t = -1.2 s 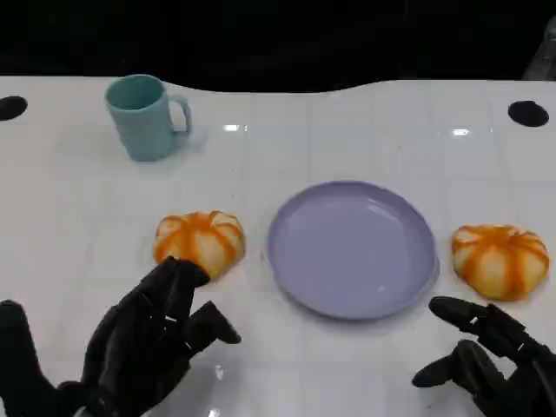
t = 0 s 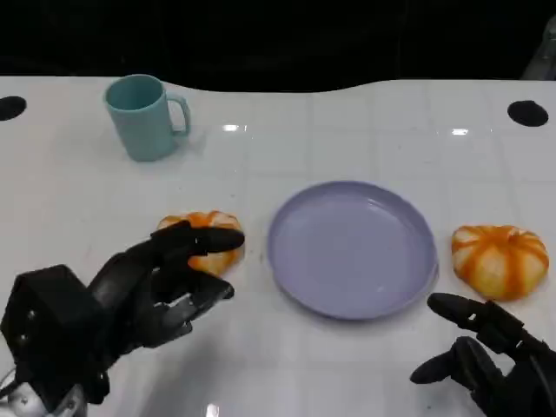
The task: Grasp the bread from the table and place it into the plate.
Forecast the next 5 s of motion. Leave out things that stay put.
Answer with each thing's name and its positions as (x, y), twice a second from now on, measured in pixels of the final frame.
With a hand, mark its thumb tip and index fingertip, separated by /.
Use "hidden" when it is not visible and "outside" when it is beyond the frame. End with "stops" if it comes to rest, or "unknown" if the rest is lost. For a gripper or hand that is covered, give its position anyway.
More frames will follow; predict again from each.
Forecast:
orange-striped bread bun: (199, 246) (199, 246) (199, 246) (201, 245) (203, 244) (209, 229) (220, 192) (313, 164) (358, 189) (356, 215) (354, 256)
left robot hand: (231, 293)/(242, 238) (223, 286)/(242, 210) (215, 278)/(241, 190) (207, 270)/(232, 207) (206, 260)/(231, 213) (210, 240)/(232, 202) (219, 204)/(235, 172) (299, 182)/(328, 144) (341, 208)/(374, 172) (342, 230)/(379, 193) (339, 231)/(367, 184)

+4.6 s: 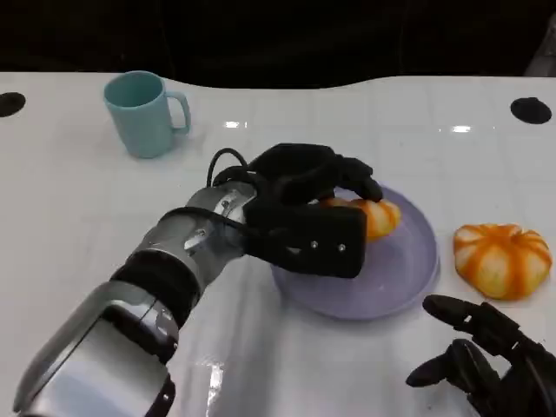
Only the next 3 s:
orange-striped bread bun: (356, 220) (353, 265) (353, 275) stops
left robot hand: (341, 234)/(380, 197) (339, 230)/(364, 181) (325, 194)/(350, 145) (287, 230)/(285, 166) (258, 285)/(234, 220) (243, 325)/(207, 262) (243, 335)/(208, 273)

